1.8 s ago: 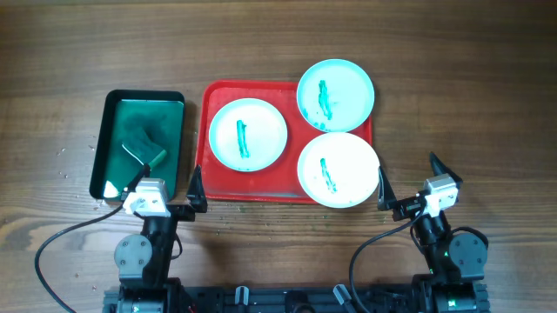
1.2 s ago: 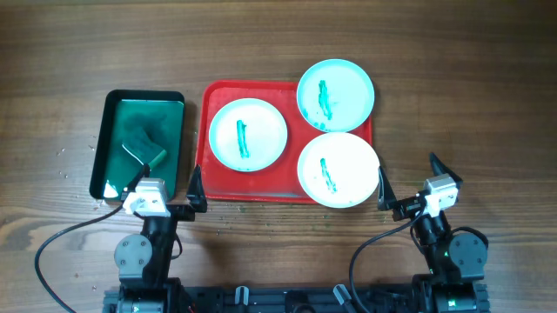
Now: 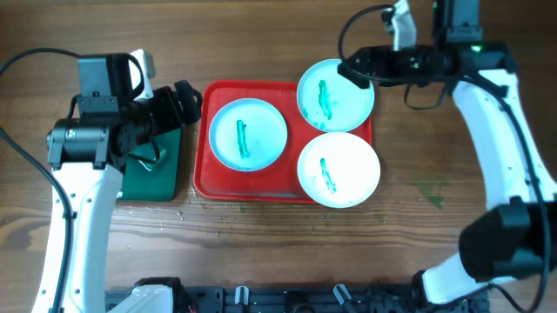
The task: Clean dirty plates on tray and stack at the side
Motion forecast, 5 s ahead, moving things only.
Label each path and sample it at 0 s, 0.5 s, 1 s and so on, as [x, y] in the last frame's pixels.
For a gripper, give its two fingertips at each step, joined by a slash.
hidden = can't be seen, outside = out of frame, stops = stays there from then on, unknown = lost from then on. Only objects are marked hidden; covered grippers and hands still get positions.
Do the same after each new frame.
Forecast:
green sponge: [144, 149] [146, 151] [149, 153] [166, 152] [192, 148] [218, 145] [230, 143] [232, 143] [238, 140] [249, 134] [252, 128]
robot's left gripper: [156, 112]/[199, 97] [138, 143]/[168, 116] [141, 154]/[159, 132] [137, 152]/[149, 138] [148, 155]/[148, 155] [218, 123]/[218, 123] [250, 132]/[250, 132] [227, 135]/[227, 135] [229, 138]/[230, 138] [222, 119]/[222, 119] [266, 128]/[266, 128]
robot's right gripper: [338, 71]/[369, 67] [279, 126]/[291, 125] [284, 132]/[284, 132] [283, 131]/[283, 131] [281, 130]/[281, 130] [280, 139]/[280, 139] [280, 134]/[281, 134] stops

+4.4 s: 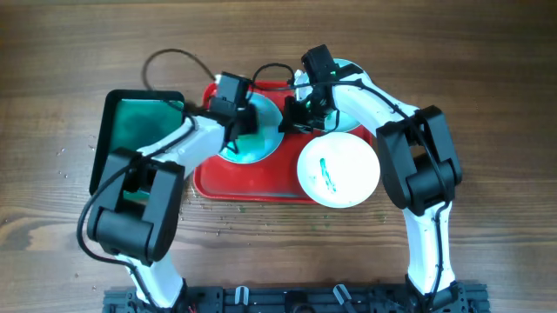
light blue plate: [247, 128] [245, 130] [244, 130] [243, 130] [257, 131] [292, 115] [282, 100] [292, 124] [340, 125] [388, 126] [426, 127]
green sponge: [249, 135] [251, 129] [251, 126] [250, 123] [193, 115] [196, 114] [197, 114] [200, 114] [205, 113] [210, 112] [213, 110]
robot's left gripper: [247, 120]/[247, 120] [271, 141]/[271, 141] [228, 141]/[228, 141] [248, 119]/[248, 118] [189, 104]/[190, 104] [191, 103]/[192, 102] [191, 103]/[192, 102] [205, 100]/[205, 100] [209, 98]/[209, 98] stops
robot's right gripper: [281, 131]/[281, 131] [278, 133]/[278, 133] [276, 133]/[277, 133] [277, 132]/[278, 132] [296, 130]/[296, 130] [324, 105]/[325, 105] [304, 96]/[304, 96] [385, 97]/[386, 97] [463, 144]/[464, 145] [377, 140]/[395, 144] [374, 170]/[374, 170]

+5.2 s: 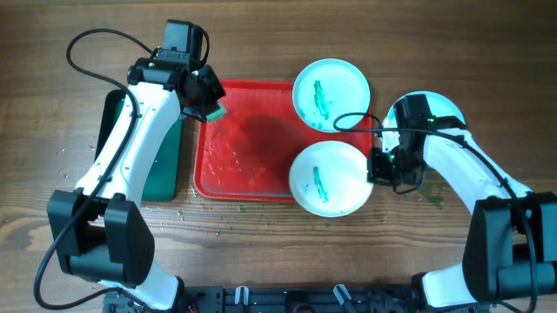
white plate: [331, 178] [252, 145] [246, 150] [245, 148] [247, 150] [246, 149] [245, 148] [243, 153] [249, 146] [287, 121] [283, 132]
green sponge: [213, 110] [212, 112] [227, 151] [240, 157] [261, 163] [256, 159] [245, 153] [242, 161] [208, 130] [201, 123] [198, 121]
robot's left gripper: [209, 98]/[209, 98] [208, 101]/[209, 101] [230, 149]/[230, 149] [256, 152]/[256, 152] [257, 158]/[257, 158] [220, 142]/[220, 142] [242, 140]/[243, 140] [267, 168]/[267, 168] [195, 113]/[195, 113] [194, 110]/[194, 110] [194, 109]/[194, 108]
robot's right gripper: [369, 180]/[369, 180] [291, 149]/[291, 149] [282, 151]/[282, 151] [282, 150]/[282, 151] [282, 151]/[282, 151] [281, 151]/[281, 151] [281, 151]/[281, 151] [280, 152]/[280, 152] [286, 154]/[287, 154] [329, 117]/[330, 117] [321, 114]/[321, 114]

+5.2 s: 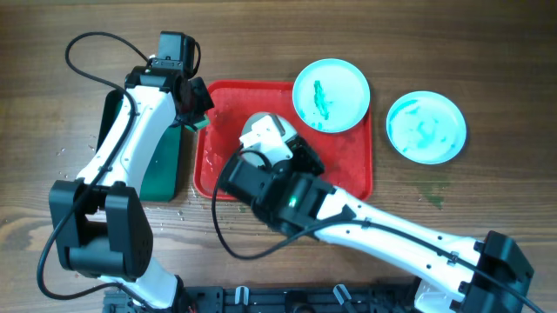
white plate: [272, 143] [420, 91] [431, 126] stops
mint green plate: [332, 96] [332, 96] [332, 96] [324, 109] [302, 135] [282, 134] [258, 137] [247, 136] [248, 137] [245, 138] [244, 143]
green sponge: [198, 121] [198, 121] [198, 121] [201, 121] [202, 122] [204, 121] [212, 121] [220, 135] [239, 144] [229, 140] [227, 145]
robot's left gripper: [194, 108]/[194, 108] [195, 108]/[195, 108] [195, 108]/[195, 108] [198, 110]/[198, 110] [198, 110]/[198, 110] [200, 110]/[200, 110] [212, 112]/[212, 112] [218, 124]/[218, 124] [251, 139]/[251, 139] [233, 134]/[233, 134] [219, 123]/[219, 123]
robot's right gripper: [297, 139]/[297, 139] [462, 103]/[462, 103] [450, 124]/[461, 132] [358, 117]/[367, 118] [325, 123]/[348, 117] [334, 138]/[334, 138] [283, 125]/[289, 126] [285, 140]/[285, 140] [285, 139]/[286, 139] [281, 141]/[282, 141] [280, 140]/[280, 140]

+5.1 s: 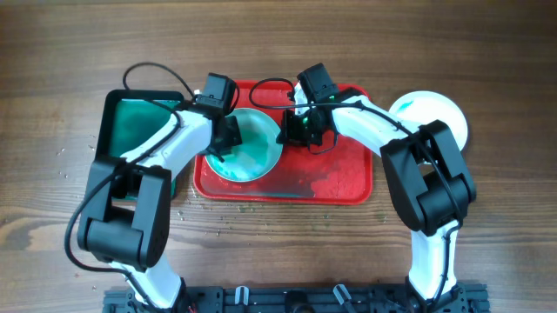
mint green plate: [244, 144] [264, 133] [310, 108] [317, 148] [313, 169] [307, 180] [327, 171] [368, 153] [410, 134] [426, 127] [426, 127]
green sponge: [226, 146] [221, 100] [223, 103] [223, 109] [222, 110] [222, 110] [209, 118] [188, 132] [166, 146] [154, 147] [152, 143]
robot's left gripper: [222, 142]/[222, 142] [219, 77]/[219, 77] [227, 97]/[227, 97] [223, 99]/[223, 99] [221, 100]/[221, 100] [221, 101]/[221, 101] [221, 100]/[221, 100] [219, 99]/[219, 99] [142, 131]/[143, 130] [113, 141]/[147, 111] [102, 131]/[137, 98]
robot's right gripper: [280, 141]/[280, 141] [289, 140]/[289, 141] [349, 95]/[349, 95] [334, 101]/[335, 101] [378, 118]/[393, 120] [338, 180]/[348, 180] [440, 119]/[440, 119] [443, 131]/[455, 140] [378, 87]/[403, 94] [383, 92]/[414, 95] [437, 119]/[501, 119]

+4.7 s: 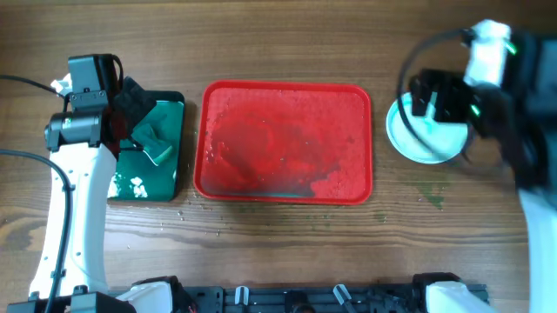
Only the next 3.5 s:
robot's left gripper: [102, 131]/[137, 98] [102, 131]/[137, 99] [102, 131]/[137, 98] [102, 131]/[137, 99] [101, 140]/[147, 122] [141, 169]/[183, 162] stops
robot's right gripper: [414, 86]/[469, 88] [432, 84]/[496, 80] [388, 161]/[434, 153] [385, 164]/[431, 155] stops

